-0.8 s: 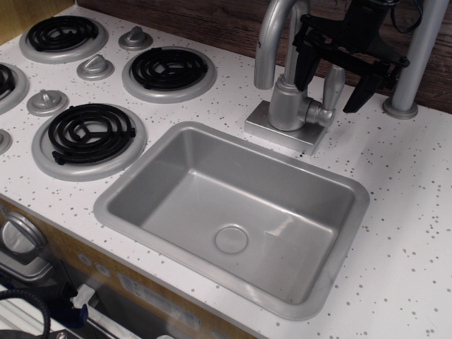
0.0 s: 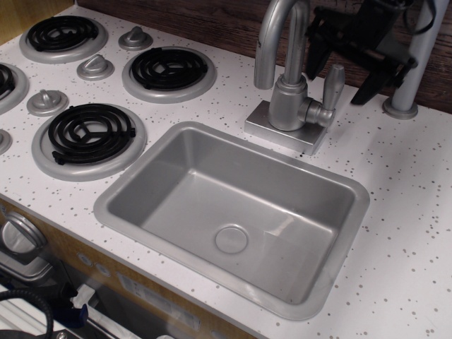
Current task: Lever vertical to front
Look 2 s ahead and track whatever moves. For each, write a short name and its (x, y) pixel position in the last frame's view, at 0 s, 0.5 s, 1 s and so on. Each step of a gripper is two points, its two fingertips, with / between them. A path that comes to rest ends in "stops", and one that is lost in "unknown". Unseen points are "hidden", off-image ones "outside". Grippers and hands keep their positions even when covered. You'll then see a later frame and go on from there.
silver faucet lever: (330, 97) (330, 97) (330, 97) (325, 107) (320, 117)
black robot gripper: (310, 79)/(355, 103) (319, 64)/(363, 87) (322, 76)/(357, 95) (317, 92)/(341, 105) (312, 107)/(326, 114)

